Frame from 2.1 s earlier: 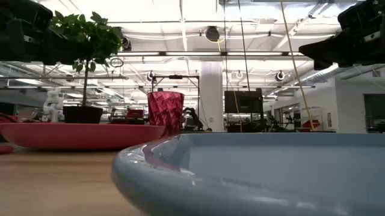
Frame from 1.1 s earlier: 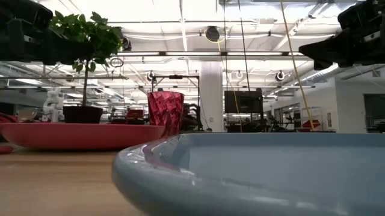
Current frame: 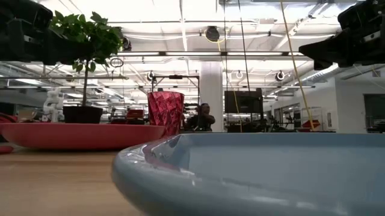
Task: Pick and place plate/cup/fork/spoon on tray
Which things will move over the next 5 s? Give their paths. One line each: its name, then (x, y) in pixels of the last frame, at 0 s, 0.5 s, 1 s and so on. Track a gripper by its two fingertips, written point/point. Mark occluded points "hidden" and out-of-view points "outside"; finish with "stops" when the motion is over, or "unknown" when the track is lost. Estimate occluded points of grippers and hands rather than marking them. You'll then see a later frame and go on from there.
robot's left gripper: (106, 55)/(105, 54) (106, 54)/(105, 54) (106, 51)/(105, 51) outside outside outside outside outside (177, 26)/(177, 25) (183, 79)/(183, 81) (175, 100)/(175, 104)
robot's right gripper: (306, 54)/(306, 54) (306, 54)/(306, 54) (306, 54)/(306, 54) (306, 54)/(306, 54) (307, 17)/(307, 17) (308, 15)/(308, 15) outside outside outside outside (273, 0)/(273, 0)

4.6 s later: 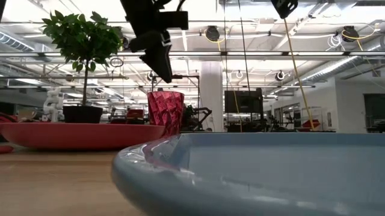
pink faceted translucent cup: (165, 116) (163, 115) (170, 89) (180, 56) (189, 23) hidden hidden hidden (223, 62) (217, 82) (212, 96)
robot's left gripper: (182, 82)/(183, 85) (173, 107)/(173, 111) (180, 107)/(179, 107) (194, 78)/(194, 79) (195, 11)/(195, 11) outside outside outside (238, 37)/(238, 37) (233, 66)/(233, 65) (228, 83)/(227, 83)
robot's right gripper: outside (273, 0)/(273, 0) (264, 4)/(264, 4) outside outside outside outside outside (318, 20)/(318, 20) (316, 26)/(316, 26) (315, 25)/(315, 25)

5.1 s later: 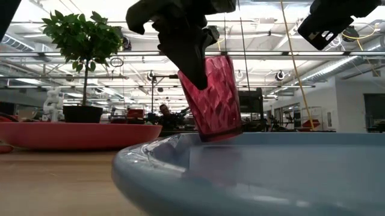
pink faceted translucent cup: (212, 98) (209, 104) (216, 107) stops
pink plastic plate: (77, 136) (77, 136) (77, 136) (77, 136) (77, 136) (77, 136) (77, 136) (82, 129) (109, 88) (140, 29) (150, 18)
robot's left gripper: (227, 84)/(226, 84) (228, 84)/(227, 84) (236, 79)/(237, 79) (226, 51)/(229, 47) (167, 22)/(167, 15) (124, 78)/(118, 81) (120, 127)/(112, 136) (117, 151)/(115, 152) (120, 76)/(119, 76) (144, 15)/(144, 15) (153, 17)/(153, 17)
robot's right gripper: (314, 24)/(314, 24) (306, 2)/(306, 2) outside outside outside outside outside outside outside outside outside

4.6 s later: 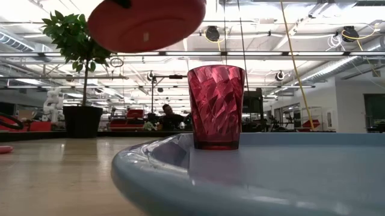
pink plastic plate: (147, 19) (151, 18) (155, 20) (157, 23) (158, 22) (165, 17) (182, 8) (212, 0) (295, 1) (336, 43) (352, 73)
robot's left gripper: (150, 9)/(150, 9) (153, 20)/(153, 20) (152, 17)/(152, 17) (155, 20)/(155, 20) (155, 19)/(155, 19) (164, 9)/(163, 9) outside outside outside outside outside
robot's right gripper: outside outside outside (203, 8)/(202, 8) (207, 9)/(203, 9) (207, 24)/(202, 22) (208, 12)/(207, 12) outside outside outside outside

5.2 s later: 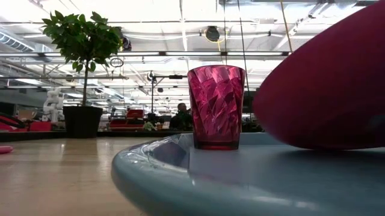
pink plastic plate: (352, 81) (355, 114) (358, 135) (356, 139) (348, 141) (344, 140) stops
robot's left gripper: outside outside outside outside outside outside (73, 53)/(68, 40) outside outside outside outside
robot's right gripper: outside outside outside outside outside outside outside outside outside outside/(308, 0) (303, 1)/(293, 10)

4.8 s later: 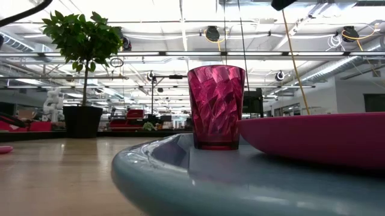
metal fork with pink handle: (4, 149) (11, 151) (16, 152) (25, 145) (54, 117) (74, 86) (86, 80) (91, 76) (93, 73) (110, 57) (153, 15)
robot's left gripper: outside outside (29, 168)/(23, 170) (51, 157)/(45, 158) (90, 126)/(86, 126) (119, 89)/(115, 87) (127, 86)/(123, 84) (137, 78)/(134, 76) (137, 78)/(133, 76) (152, 63)/(145, 50) (135, 17)/outside
robot's right gripper: outside/(297, 8) (303, 1)/(293, 10) outside outside (230, 13)/(227, 24) (214, 19)/(208, 42) (208, 52)/(206, 64) (207, 53)/(206, 60) (206, 54)/(205, 58) (209, 47)/(208, 52) outside

